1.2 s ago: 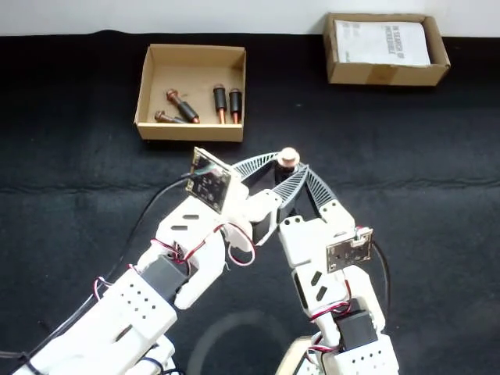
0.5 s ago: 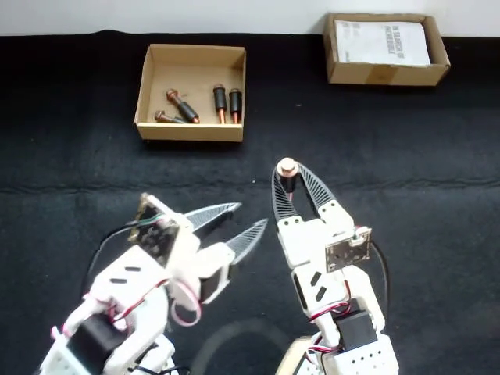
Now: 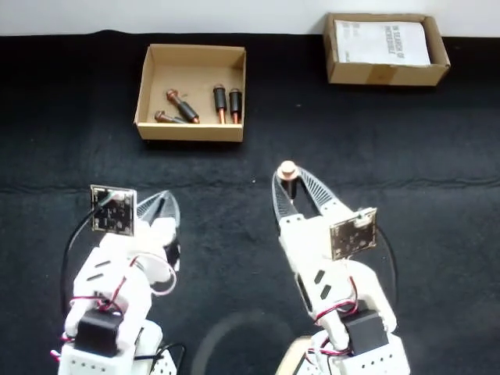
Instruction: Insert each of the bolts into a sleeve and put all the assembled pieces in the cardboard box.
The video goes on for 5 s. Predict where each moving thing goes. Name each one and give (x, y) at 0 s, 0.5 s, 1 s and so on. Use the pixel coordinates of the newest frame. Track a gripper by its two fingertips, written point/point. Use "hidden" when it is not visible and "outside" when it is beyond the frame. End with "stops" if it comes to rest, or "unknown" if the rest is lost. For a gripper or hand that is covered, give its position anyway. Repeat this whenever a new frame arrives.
copper bolt: (289, 180) (281, 131) (263, 102) (242, 91) (198, 94) (174, 87) (185, 81) (204, 83) stops
black sleeve: (289, 184) (282, 136) (271, 112) hidden hidden (170, 82) (183, 84) (200, 86) stops
left gripper: (165, 191)/(170, 192) (151, 207)/(155, 207) (152, 218)/(157, 218) (147, 216)/(152, 216) (144, 215)/(148, 215) (143, 213)/(148, 213) (143, 213)/(148, 213) (143, 212)/(148, 212) (143, 211)/(148, 211) (144, 214)/(149, 214) (151, 229)/(155, 229)
right gripper: (276, 173)/(298, 167) (267, 125)/(289, 120) (250, 101)/(272, 95) (231, 92)/(251, 86) (190, 98)/(209, 91) (166, 89)/(185, 82) (176, 86)/(199, 79) (200, 95)/(225, 87) (232, 95)/(258, 88) (272, 95)/(300, 89) (287, 157)/(305, 153)

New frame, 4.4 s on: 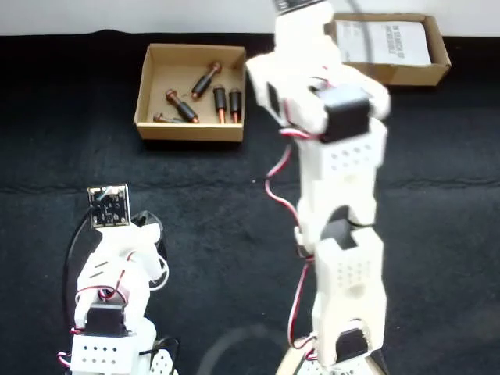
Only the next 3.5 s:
left gripper: (143, 211)/(148, 211) (149, 226)/(154, 226) (156, 241)/(161, 242) (153, 257)/(158, 258) (130, 264)/(135, 264) (121, 266)/(127, 266) stops
right gripper: (269, 83)/(298, 76) (284, 145)/(304, 140) (300, 207)/(309, 205) (316, 233)/(322, 232) (325, 261)/(331, 260) (329, 273)/(334, 273) stops

